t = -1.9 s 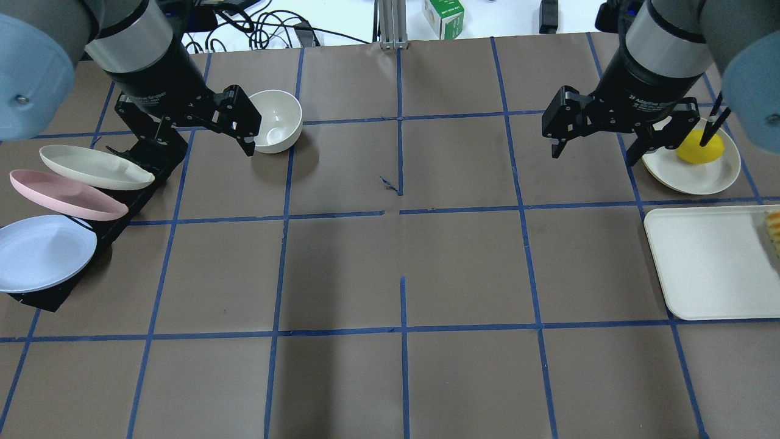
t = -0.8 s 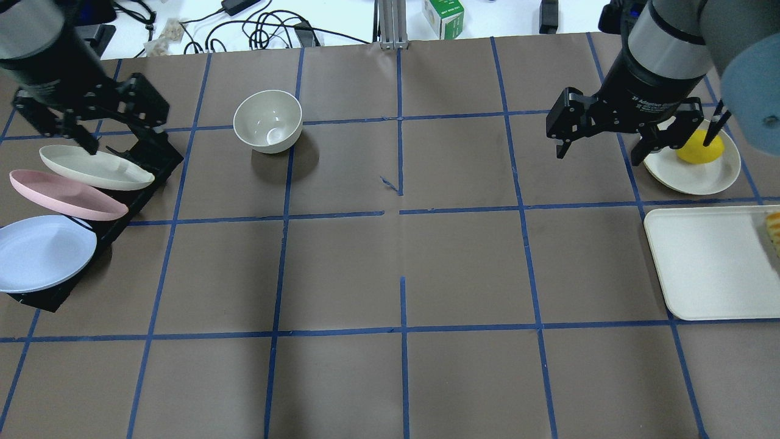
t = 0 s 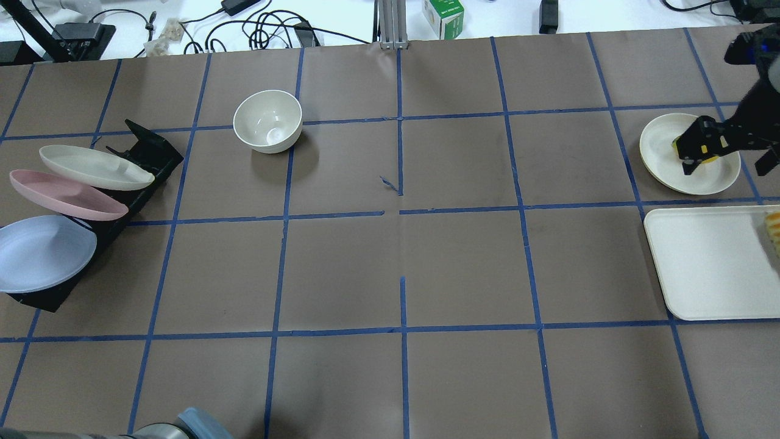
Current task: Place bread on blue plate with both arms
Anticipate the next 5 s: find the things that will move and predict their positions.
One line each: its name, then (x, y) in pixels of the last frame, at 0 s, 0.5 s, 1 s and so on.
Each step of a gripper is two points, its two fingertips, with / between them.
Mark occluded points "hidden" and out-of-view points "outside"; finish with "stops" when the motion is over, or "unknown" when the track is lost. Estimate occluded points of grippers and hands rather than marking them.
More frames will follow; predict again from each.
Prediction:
blue plate: (39, 254) (39, 254) (39, 254) (39, 254) (39, 254) (38, 253) (35, 249) (22, 240) (5, 246) (3, 254) (152, 203)
ridged golden bread: (778, 234) (778, 234) (778, 234) (778, 234) (778, 234) (779, 229) (779, 215) (765, 208) (690, 196) (638, 191) (535, 185)
robot's left gripper: outside outside outside outside outside outside outside outside outside outside (92, 220)/(92, 220)
robot's right gripper: (687, 170)/(754, 171) (750, 198)/outside outside outside outside outside outside (764, 207)/(771, 206) (690, 187)/(696, 187) (600, 169)/(607, 170) (536, 167)/(542, 168)

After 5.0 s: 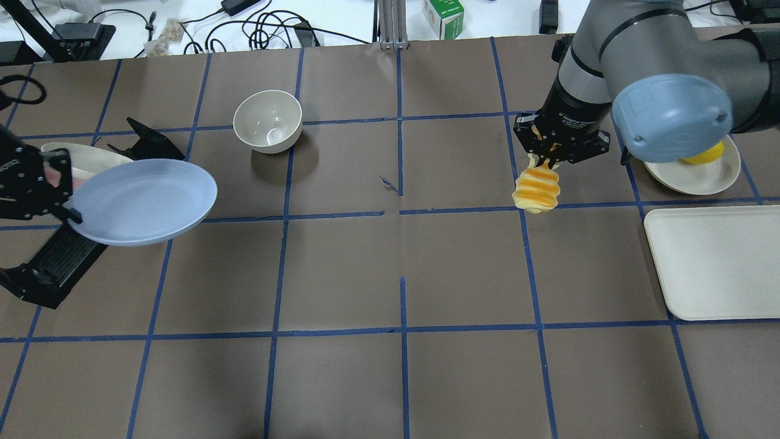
blue plate: (141, 202) (297, 207) (362, 216) (397, 228) (401, 234) stops
ridged golden bread: (537, 185) (494, 179) (468, 184) (437, 195) (418, 209) (409, 224) (403, 239) (407, 240) stops
robot's left gripper: (79, 224)/(79, 224) (246, 220)/(246, 220) (333, 229)/(333, 229) (353, 239)/(353, 239) (351, 228)/(363, 224) (287, 206)/(332, 194) (226, 159)/(281, 154) (194, 135)/(255, 135) (185, 127)/(246, 133) stops
robot's right gripper: (539, 167)/(545, 168) (496, 161)/(502, 162) (460, 168)/(465, 169) (433, 177)/(438, 177) (412, 193)/(418, 193) (402, 204)/(407, 204) (400, 224)/(405, 224) (386, 223)/(418, 225) (390, 206)/(436, 208) (473, 165)/(528, 169) (543, 147)/(607, 151)

